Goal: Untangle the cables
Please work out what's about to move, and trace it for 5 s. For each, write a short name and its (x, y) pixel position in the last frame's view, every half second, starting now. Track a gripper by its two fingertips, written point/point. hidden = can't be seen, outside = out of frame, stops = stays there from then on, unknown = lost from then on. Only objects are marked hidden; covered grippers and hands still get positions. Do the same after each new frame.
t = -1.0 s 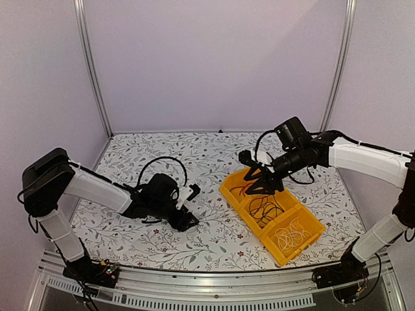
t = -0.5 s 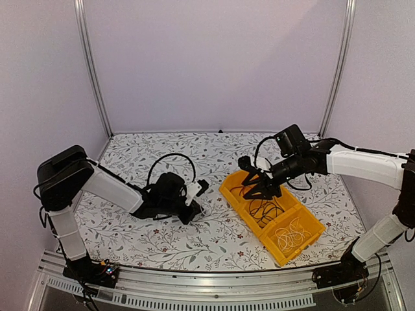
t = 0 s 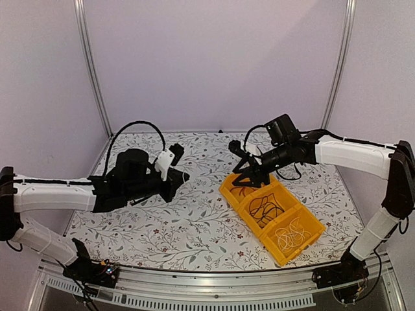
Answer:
thin white cable: (188, 196) (174, 183) (175, 181) (175, 176) (164, 160) (150, 156) (166, 160) (246, 193) (275, 210) (290, 223) (292, 228)
robot's left gripper: (188, 177)/(188, 177) (174, 155)/(174, 155) (175, 152)/(176, 152) (176, 148)/(176, 148) (154, 112)/(154, 112) (136, 103)/(136, 103) (170, 120)/(170, 120) (246, 155)/(246, 155) (293, 172)/(293, 172) (303, 195)/(303, 196) (299, 220)/(300, 220)
robot's right gripper: (234, 184)/(234, 173) (205, 161)/(207, 149) (187, 176)/(189, 170) (180, 185)/(180, 184) (183, 197)/(183, 197) (195, 208)/(198, 204) (251, 158)/(254, 151) (298, 154)/(306, 148) (305, 152)/(314, 146) stops

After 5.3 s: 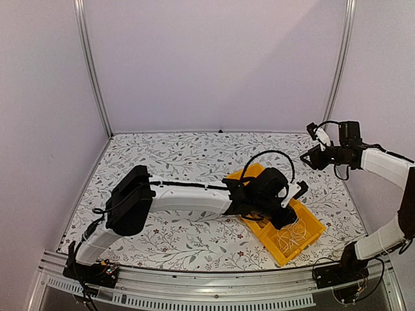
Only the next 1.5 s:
robot's left gripper: (295, 218)/(296, 220) (281, 209)/(287, 223) (286, 202)/(293, 218) (199, 163)/(215, 174)
robot's right gripper: (301, 158)/(309, 152) (301, 158)/(308, 152) (301, 159)/(308, 153) (305, 132)/(318, 123)

